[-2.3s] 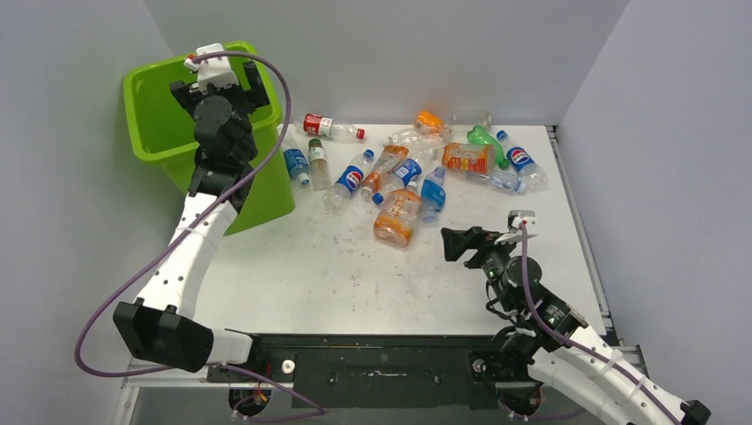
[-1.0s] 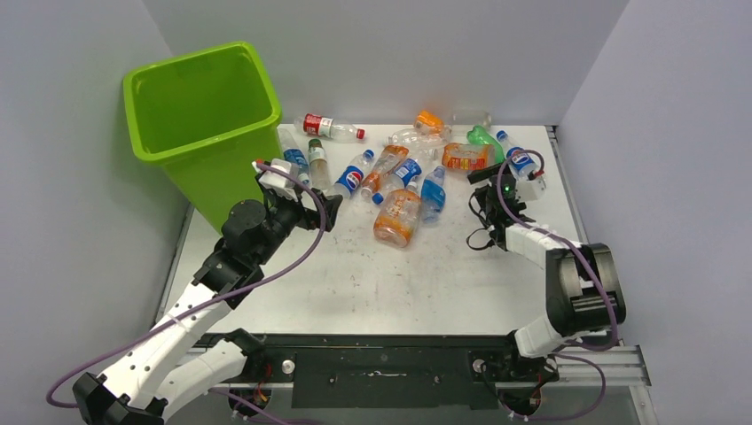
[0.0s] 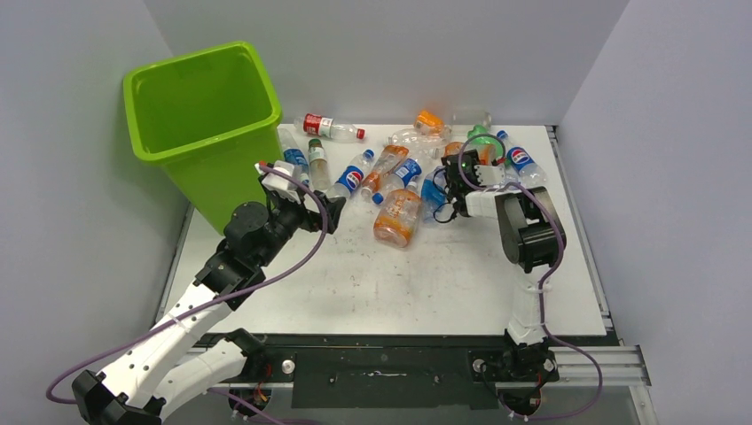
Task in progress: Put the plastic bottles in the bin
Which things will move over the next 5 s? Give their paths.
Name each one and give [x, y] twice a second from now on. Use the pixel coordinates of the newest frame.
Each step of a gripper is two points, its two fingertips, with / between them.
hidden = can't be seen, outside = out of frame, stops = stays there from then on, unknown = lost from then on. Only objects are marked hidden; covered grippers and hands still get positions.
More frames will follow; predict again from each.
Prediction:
clear bottle with white cap: [497, 177] [495, 175] [493, 174] [496, 179] [499, 184] [502, 188] [498, 193] [465, 201] [432, 208] [409, 215] [397, 222]
robot's left gripper: [309, 185]/[344, 197] [310, 186]/[345, 198] [311, 186]/[346, 199] [311, 186]/[346, 199] [315, 188]/[350, 201] [326, 194]/[360, 210] [326, 194]/[359, 209] [325, 194]/[359, 210] [348, 187]/[372, 207] [397, 207]/[409, 228] [404, 219]/[407, 226]
robot's right gripper: [451, 157]/[457, 177] [452, 150]/[460, 176] [454, 157]/[457, 167] [445, 154]/[446, 156] [484, 148]/[507, 174] [507, 201]/[532, 220] [497, 204]/[522, 220] [488, 204]/[498, 209] [430, 218]/[437, 211] [395, 256]/[400, 245] [382, 264]/[395, 240]

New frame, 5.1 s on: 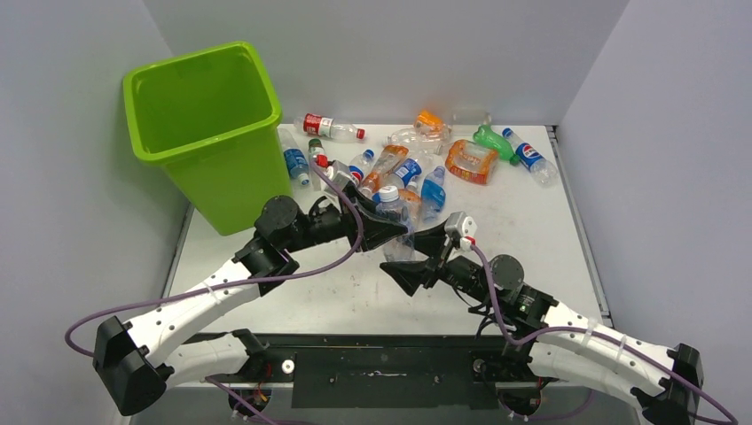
clear bottle with white cap: [395, 223] [396, 222] [398, 220] [391, 217] [375, 212] [249, 114] hidden hidden hidden hidden hidden
robot's left gripper: [404, 218]/[407, 226] [390, 206]/[402, 237] [383, 166]/[396, 184] [401, 192]/[406, 199] [388, 189]/[393, 195] [218, 75]/[234, 76] [184, 48]/[198, 43] [180, 69]/[226, 49] [278, 115]/[323, 129] [319, 202]/[351, 216] [320, 201]/[351, 215]
robot's right gripper: [382, 262]/[396, 237] [388, 257]/[394, 246] [388, 256]/[394, 245] [386, 256]/[392, 246] [380, 267]/[399, 236] [418, 258]/[439, 229] [443, 237]/[472, 227] [454, 235]/[487, 236] [464, 180]/[497, 194] [517, 137]/[543, 156] [531, 141]/[557, 155]

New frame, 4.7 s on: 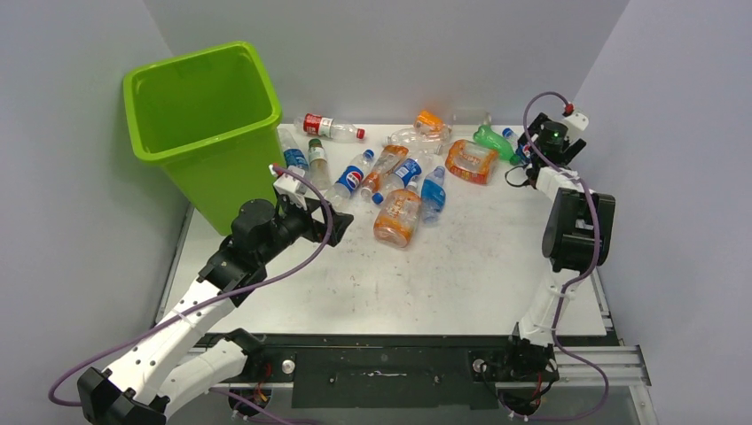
Pepsi bottle with blue cap: [528, 157] [525, 158] [520, 168] [521, 173] [489, 195] [447, 223] [405, 251] [404, 253] [402, 252] [334, 191] [242, 109]
robot's left gripper: [321, 202]/[352, 215] [319, 200]/[349, 212] [325, 201]/[354, 214] [325, 201]/[354, 215] [318, 197]/[349, 209] [309, 193]/[339, 201] [351, 194]/[363, 215] [386, 198]/[391, 215] [398, 205]/[399, 210] [336, 151]/[345, 159] [194, 67]/[212, 65]
robot's right gripper: [532, 135]/[558, 152] [523, 140]/[549, 152] [511, 160]/[537, 172] [520, 165]/[531, 171] [504, 115]/[517, 121] [415, 185]/[427, 177] [396, 258]/[404, 244] [393, 255]/[402, 242] [388, 263]/[407, 234] [401, 251]/[424, 228] [422, 248]/[448, 235]

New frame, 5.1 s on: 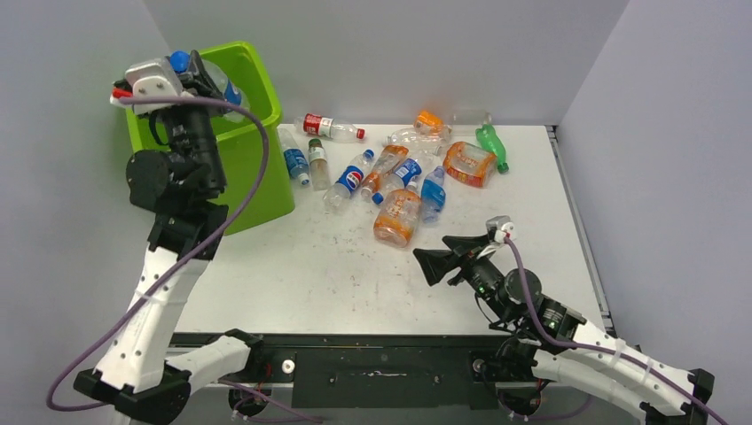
large orange-label bottle with white cap: [398, 215] [398, 215] [398, 215] [398, 215] [398, 214] [397, 214] [396, 217] [410, 222] [404, 231] [395, 241] [399, 233]
robot's left gripper: [174, 55]/[191, 51] [192, 71]/[207, 66] [208, 99]/[257, 91] [323, 193]/[356, 212] [322, 204]/[355, 219] [325, 207]/[357, 222] [326, 209]/[358, 224] [339, 211]/[368, 226] [366, 220]/[379, 230] [383, 213]/[391, 226] [377, 219]/[385, 237]
robot's right gripper: [414, 250]/[442, 237] [411, 248]/[440, 240] [423, 237]/[458, 235] [419, 230]/[447, 236] [402, 227]/[424, 240] [400, 214]/[416, 230] [403, 222]/[410, 230] [419, 236]/[429, 236] [419, 246]/[426, 239] [405, 262]/[410, 253] [408, 256]/[412, 245]

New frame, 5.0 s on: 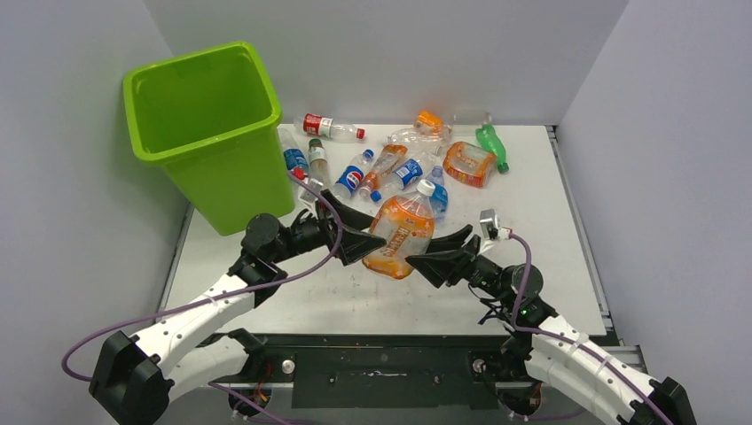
large orange-label bottle with white cap: [399, 232] [390, 233] [387, 234] [387, 238] [384, 246] [384, 246] [386, 245] [365, 226] [268, 108] [236, 83] [240, 101]
robot's left gripper: [378, 221]/[386, 240] [391, 241]/[393, 253] [394, 237]/[394, 249] [387, 232]/[393, 255] [340, 153]/[366, 183] [365, 191]/[391, 210] [376, 204]/[393, 218] [370, 198]/[378, 205] [229, 76]/[248, 79] [201, 38]/[218, 37] [217, 84]/[233, 81]
robot's right gripper: [407, 256]/[412, 244] [398, 262]/[402, 248] [389, 268]/[395, 243] [384, 265]/[388, 251] [384, 272]/[395, 256] [383, 268]/[397, 254] [383, 266]/[398, 252] [368, 274]/[397, 246] [395, 264]/[420, 238] [395, 268]/[421, 247] [391, 269]/[419, 249]

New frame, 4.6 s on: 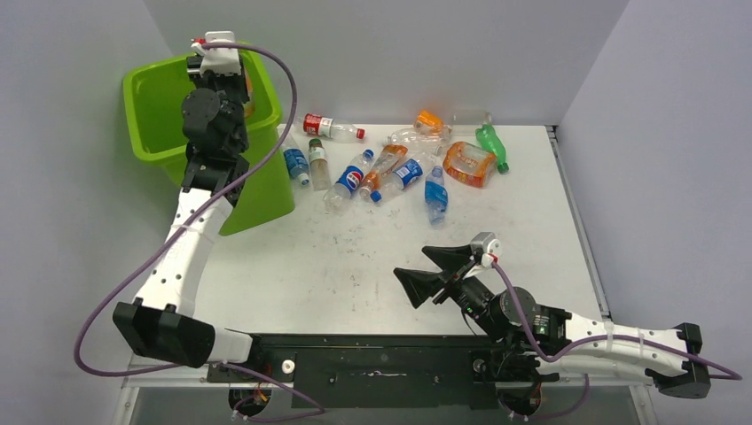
crushed blue bottle: [436, 195] [436, 195] [436, 195] [436, 195] [436, 195] [427, 196] [417, 197] [405, 212] [393, 241] [392, 248] [390, 254]
robot's left gripper: [210, 57]/[225, 57] [209, 92]/[245, 87] [294, 90]/[341, 106] [335, 206]/[364, 231] [335, 201]/[366, 226] [333, 204]/[364, 229] [332, 204]/[364, 229] [338, 204]/[368, 230] [353, 205]/[376, 228] [362, 202]/[373, 225] [375, 219]/[380, 237]
robot's right gripper: [394, 269]/[421, 248] [391, 269]/[418, 249] [399, 250]/[433, 239] [436, 210]/[468, 220] [415, 187]/[446, 191] [431, 207]/[452, 209] [431, 213]/[445, 213] [398, 252]/[411, 245] [387, 269]/[397, 258] stops

